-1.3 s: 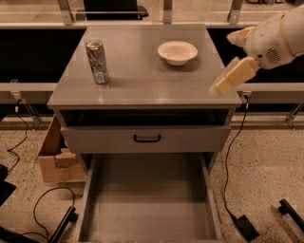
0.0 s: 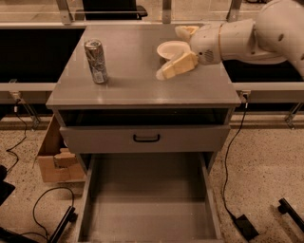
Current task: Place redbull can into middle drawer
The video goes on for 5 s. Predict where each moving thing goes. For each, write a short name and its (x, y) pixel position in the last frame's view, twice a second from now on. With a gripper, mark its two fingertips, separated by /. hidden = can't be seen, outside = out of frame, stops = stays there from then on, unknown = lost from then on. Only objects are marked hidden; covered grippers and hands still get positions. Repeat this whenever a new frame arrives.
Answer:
silver redbull can: (96, 62) (96, 62) (96, 62) (96, 62) (96, 62) (96, 61) (98, 61) (113, 54) (127, 65) (136, 89) (136, 121)
robot gripper: (158, 76)/(176, 29) (137, 71)/(156, 30) (115, 67)/(135, 31) (101, 68)/(121, 34) (87, 68)/(107, 36) (83, 67)/(97, 46) (85, 65)/(96, 50) (101, 58)/(113, 43) (113, 69)/(127, 52) (121, 93)/(136, 75) (123, 125)/(136, 109)

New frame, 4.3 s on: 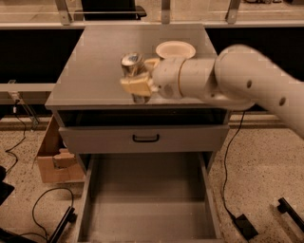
silver redbull can: (136, 78) (136, 110) (136, 122) (136, 131) (138, 153) (137, 174) (135, 195) (133, 201) (131, 205) stops
robot gripper: (121, 83)/(136, 64) (122, 114)/(136, 98) (122, 126)/(136, 110) (123, 134)/(136, 118) (125, 157)/(138, 141) (126, 179)/(136, 162) (127, 201)/(134, 182) (125, 208)/(132, 189) (123, 212)/(130, 193) (122, 212)/(129, 193) (123, 219)/(131, 190)

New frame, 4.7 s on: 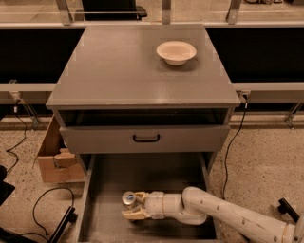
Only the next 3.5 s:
robot gripper: (122, 213)/(129, 194) (123, 222)/(131, 188) (124, 231)/(133, 183) (128, 234)/(137, 181) (132, 236)/(140, 179) (136, 236)/(143, 176) (140, 230)/(144, 168) (151, 223)/(148, 161)

